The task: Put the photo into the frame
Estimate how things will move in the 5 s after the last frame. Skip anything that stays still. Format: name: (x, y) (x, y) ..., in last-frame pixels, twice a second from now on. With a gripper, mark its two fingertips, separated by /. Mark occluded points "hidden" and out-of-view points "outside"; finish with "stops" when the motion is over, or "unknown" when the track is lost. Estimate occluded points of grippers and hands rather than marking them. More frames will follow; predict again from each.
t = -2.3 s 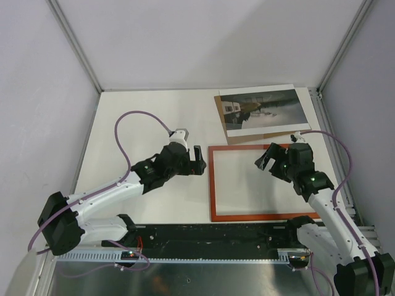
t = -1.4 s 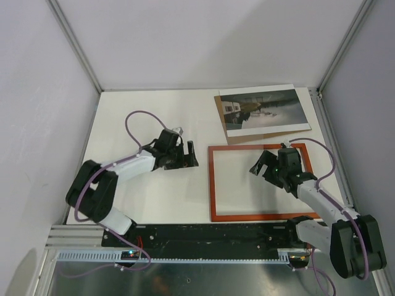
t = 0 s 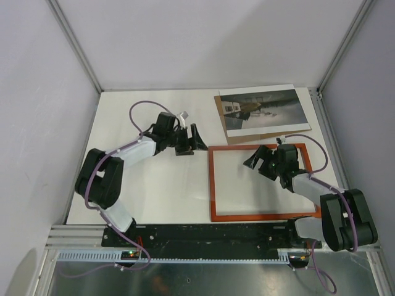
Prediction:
wooden picture frame: (262, 181) (262, 181) (262, 181) (262, 181) (262, 181) (261, 181) (261, 181) (261, 181) (258, 177) (236, 144) (201, 107)
clear glazing sheet: (174, 175) (174, 173) (174, 172) (174, 165) (173, 128) (159, 119) (143, 117) (139, 117) (137, 117) (138, 117) (141, 119)
robot's left gripper: (195, 153)/(208, 149) (199, 152)/(207, 149) (202, 150)/(205, 149) (200, 147)/(200, 147) (172, 108)/(172, 108) (137, 102)/(137, 102) (127, 104)/(127, 104) (125, 107)/(125, 107) (121, 107)/(121, 107) (122, 107)/(122, 107) (130, 109)/(130, 109)
robot's right gripper: (244, 163)/(258, 171) (243, 163)/(256, 170) (242, 163)/(255, 171) (245, 167)/(260, 174) (233, 169)/(251, 171) (205, 186)/(219, 183) (205, 185)/(214, 183) (208, 188)/(217, 187) (210, 186)/(211, 186) (196, 150)/(199, 150) (179, 104)/(181, 105)

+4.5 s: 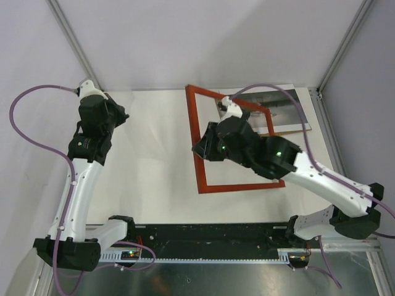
wooden picture frame: (236, 143) (200, 106) (197, 111) (202, 125) (208, 137) (213, 149) (213, 164) (210, 176) (201, 178) stops
robot's left gripper: (122, 107)/(122, 107) (130, 109)/(130, 109) (130, 111)/(130, 111) (131, 111)/(131, 111) (132, 111)/(132, 111) (135, 112)/(135, 112) (135, 110)/(135, 110) (132, 109)/(132, 109) (131, 109)/(131, 109) stops
robot's right gripper: (195, 148)/(198, 148) (180, 101)/(182, 103) (204, 93)/(204, 96) (211, 102)/(210, 105) (228, 107)/(224, 116) (235, 126)/(237, 138) (240, 164)/(247, 173) (237, 191)/(246, 198) (227, 195)/(242, 201) (235, 189)/(254, 192) (219, 142)/(236, 139)

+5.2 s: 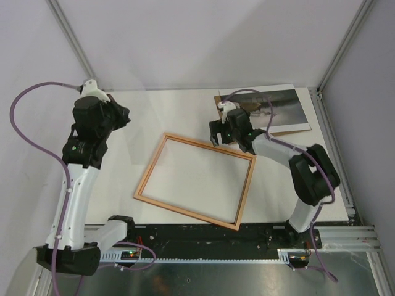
wooden picture frame: (198, 178) (198, 178) (196, 170) (194, 162) (198, 164) (203, 168) (205, 172) stops
clear glazing sheet: (138, 118) (135, 121) (133, 115) (131, 109) (145, 121) (164, 138) (177, 150) (185, 161) (195, 170) (200, 173) (202, 173)
robot's left gripper: (127, 109)/(127, 109) (124, 111)/(124, 111) (121, 110)/(121, 110) (114, 99)/(114, 99) (127, 96)/(127, 96) (152, 116)/(152, 116) (161, 127)/(161, 127) (167, 140)/(167, 140) (171, 151)/(171, 151) (176, 156)/(176, 156) (180, 157)/(180, 157)
robot's right gripper: (212, 139)/(228, 133) (204, 149)/(216, 141) (206, 148)/(206, 147) (216, 142)/(216, 141) (237, 147)/(237, 146) (245, 162)/(246, 162) (241, 167)/(243, 167) (239, 158)/(252, 161) (247, 163)/(259, 168) (249, 168)/(254, 170) (250, 172)/(253, 173)

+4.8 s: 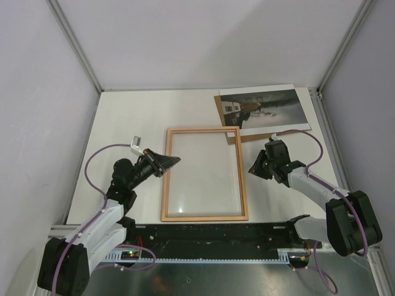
robot's left gripper: (179, 158)/(179, 158) (182, 156)/(182, 156) (185, 157)/(185, 157) (187, 155)/(187, 155) (186, 154)/(186, 154) (186, 154)/(186, 154) (187, 155)/(187, 155) (187, 155)/(187, 155) (187, 155)/(187, 155) (187, 155)/(187, 155) (186, 158)/(186, 158)

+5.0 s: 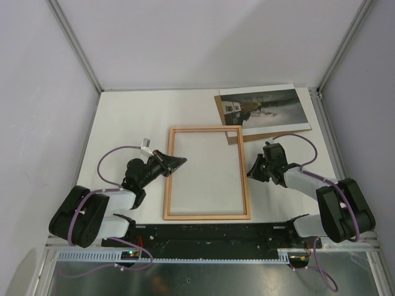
robot's left gripper: (186, 158)/(186, 158) (186, 159)/(186, 159) (186, 160)/(186, 160) (186, 164)/(186, 164) (186, 165)/(186, 165) (186, 169)/(187, 167) (184, 169)/(189, 165) (180, 168)/(188, 163) (172, 168)/(184, 163) (164, 166)/(177, 160) (161, 167)/(168, 164)

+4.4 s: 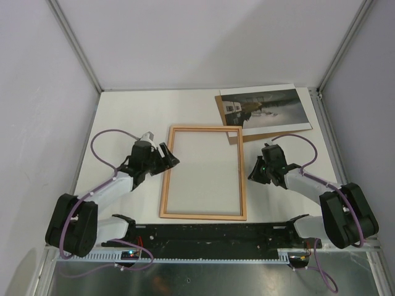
wooden picture frame: (204, 171) (204, 171) (204, 171) (204, 171) (202, 169) (200, 167) (189, 162) (178, 159) (175, 157) stops
clear glazing sheet: (204, 171) (204, 171) (204, 171) (204, 171) (202, 169) (200, 167) (189, 162) (178, 159) (175, 157) stops
robot's left gripper: (165, 167)/(178, 161) (161, 167)/(169, 163) (163, 171)/(169, 169) (160, 168)/(168, 166) (163, 166)/(168, 165) (165, 165)/(165, 165) (149, 162)/(149, 162) (132, 165)/(141, 162) (138, 155)/(153, 149) (165, 154)/(180, 151) (167, 154)/(182, 152)
robot's right gripper: (249, 177)/(250, 178) (249, 176)/(251, 177) (247, 174)/(254, 176) (242, 171)/(250, 173) (241, 171)/(244, 171) (240, 167)/(242, 167) (224, 157)/(226, 157) (209, 157)/(219, 156) (237, 131)/(251, 135) (255, 113)/(260, 116) (252, 108)/(253, 108)

